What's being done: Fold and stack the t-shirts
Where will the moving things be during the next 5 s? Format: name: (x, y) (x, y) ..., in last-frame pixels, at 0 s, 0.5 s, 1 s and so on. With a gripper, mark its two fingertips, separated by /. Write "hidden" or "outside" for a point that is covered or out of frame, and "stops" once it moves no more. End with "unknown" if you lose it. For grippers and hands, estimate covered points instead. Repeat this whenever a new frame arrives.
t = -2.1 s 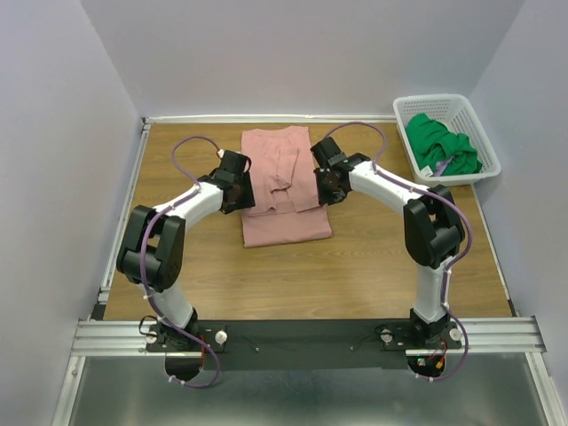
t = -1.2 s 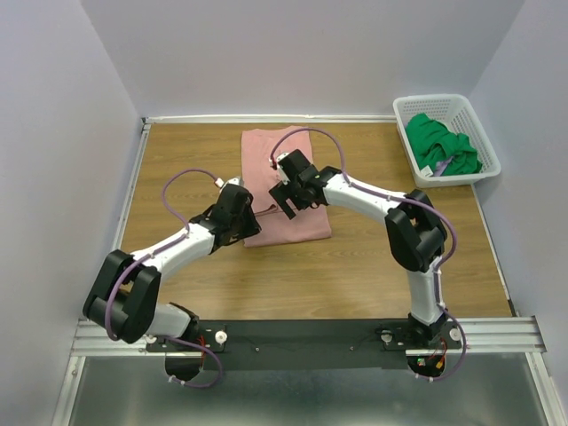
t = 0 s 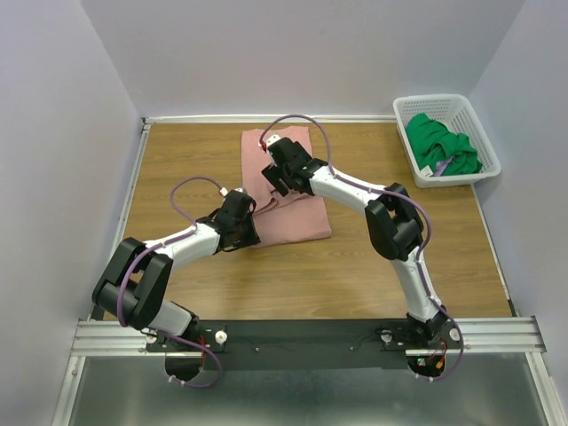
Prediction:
robot's left gripper: (257, 241)/(259, 240) (256, 242)/(259, 241) (256, 241)/(257, 240) (254, 247)/(255, 247) (252, 243)/(253, 243) (256, 215)/(256, 215) (256, 199)/(256, 199) (243, 180)/(244, 180) (238, 207)/(242, 206) (248, 234)/(248, 234) (246, 243)/(246, 243)
robot's right gripper: (286, 184)/(305, 168) (274, 201)/(290, 181) (267, 216)/(280, 194) (264, 203)/(279, 181) (264, 178)/(282, 160) (289, 170)/(314, 158) (299, 189)/(324, 179) (296, 197)/(321, 188) (308, 208)/(312, 207) (319, 232)/(319, 232) (325, 226)/(325, 226)

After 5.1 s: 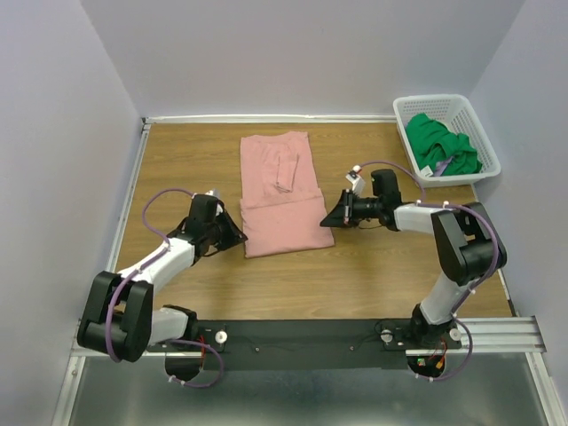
robot's left gripper: (246, 238)/(247, 238) (257, 245)/(257, 245) (249, 247)/(249, 247) (248, 209)/(248, 209) (244, 211)/(244, 211) (226, 211)/(242, 202) (227, 240)/(247, 233) (225, 241)/(245, 234) (227, 245)/(247, 238) (238, 251)/(254, 248) (242, 248)/(254, 245)
robot's right gripper: (320, 224)/(320, 224) (286, 243)/(286, 243) (289, 241)/(289, 241) (298, 198)/(298, 198) (310, 198)/(310, 198) (317, 187)/(324, 188) (325, 233)/(341, 233) (323, 242)/(338, 242) (324, 243)/(324, 243) stops

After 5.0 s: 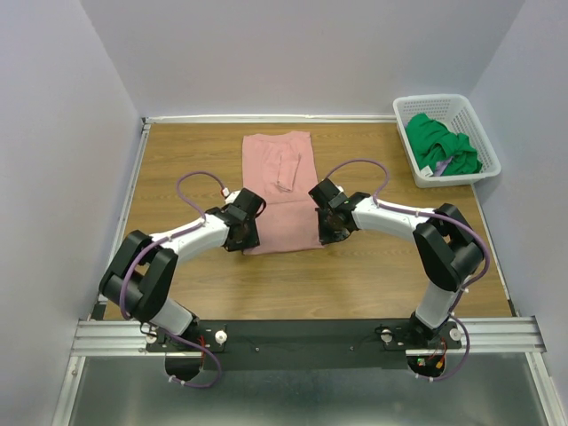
pink printed t-shirt: (283, 195) (283, 195) (285, 207) (291, 230) (292, 237) (286, 222) (285, 216) stops
robot's left gripper: (242, 248)/(254, 245) (245, 248)/(257, 246) (251, 255)/(251, 255) (269, 305)/(269, 305) (256, 253)/(256, 253) (238, 211)/(238, 211) (245, 203)/(245, 203) (240, 200)/(249, 198) (243, 191)/(251, 189) (265, 228)/(267, 228) (265, 232)/(268, 231)
robot's right gripper: (324, 242)/(324, 242) (324, 242)/(324, 242) (330, 250)/(330, 250) (358, 286)/(358, 286) (346, 236)/(346, 236) (319, 188)/(319, 188) (324, 190)/(324, 190) (322, 191)/(329, 191) (302, 189)/(311, 187) (286, 210)/(289, 209) (293, 177)/(297, 177)

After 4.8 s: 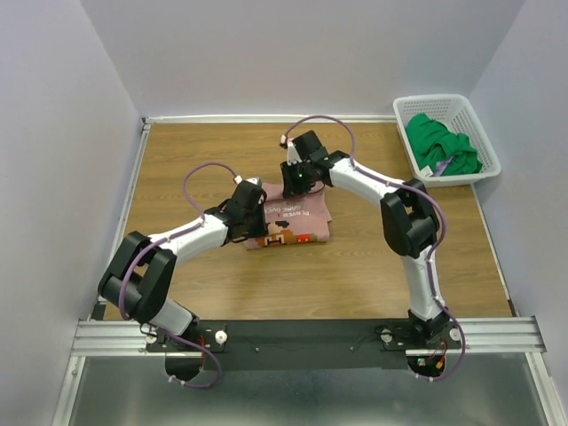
robot's left gripper: (265, 231)/(268, 231) (262, 220)/(267, 219) (252, 191)/(255, 190) (248, 195)/(251, 193) (239, 196)/(250, 191) (260, 223)/(261, 222) (247, 235)/(251, 233) (227, 214)/(244, 208) (228, 215)/(244, 209) (251, 170)/(255, 169) (246, 185)/(249, 184)
robot's right gripper: (285, 196)/(288, 195) (303, 168)/(307, 168) (294, 177)/(298, 177) (310, 183)/(313, 185) (321, 192)/(330, 193) (312, 226)/(314, 226) (321, 231)/(321, 231) (268, 235)/(268, 235) (268, 238)/(268, 238) (305, 172)/(305, 172) (311, 184)/(311, 184)

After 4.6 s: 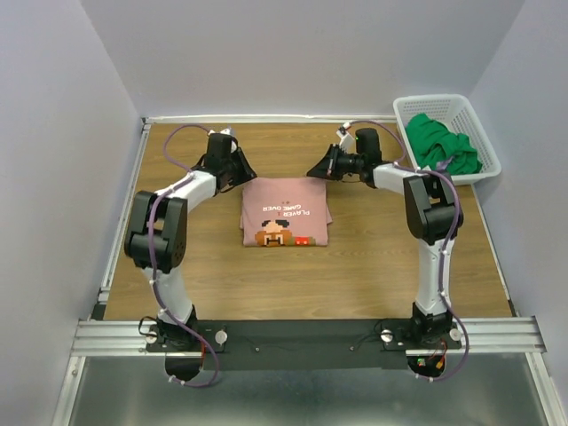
pink printed t-shirt: (285, 211) (285, 211) (285, 211) (285, 211) (285, 211) (319, 213) (373, 218) (411, 222) (424, 223) stops
green t-shirt: (441, 146) (441, 146) (441, 146) (441, 146) (441, 146) (441, 146) (441, 146) (445, 146) (452, 139) (443, 137) (434, 145)
robot's left gripper: (251, 177)/(255, 175) (242, 185)/(248, 181) (197, 172)/(216, 165) (175, 193)/(195, 184) (174, 191)/(195, 183) (173, 190)/(194, 182) (172, 188)/(193, 180) (177, 187)/(198, 180) stops
robot's right gripper: (307, 174)/(307, 174) (313, 184)/(313, 184) (318, 188)/(337, 191) (315, 212)/(335, 213) (311, 213)/(322, 213) (336, 213)/(336, 213) (416, 225)/(416, 225) (454, 218)/(454, 218) (455, 222)/(463, 218) (459, 212)/(484, 215) (413, 212)/(434, 219)

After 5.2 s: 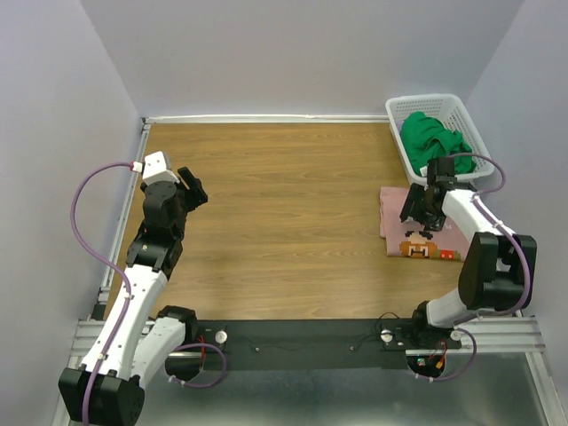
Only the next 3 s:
pink printed t-shirt: (424, 223) (425, 223) (441, 224) stops
robot's left gripper: (177, 187)/(198, 180) (177, 188)/(199, 180) (177, 189)/(199, 181) (176, 189)/(197, 181) (146, 182)/(171, 172) (130, 202)/(155, 188) (131, 209)/(154, 194)
robot's right gripper: (404, 221)/(424, 229) (418, 231)/(439, 237) (439, 232)/(461, 240) (463, 180)/(487, 194) (467, 173)/(499, 193) (470, 203)/(503, 222) (466, 201)/(500, 217)

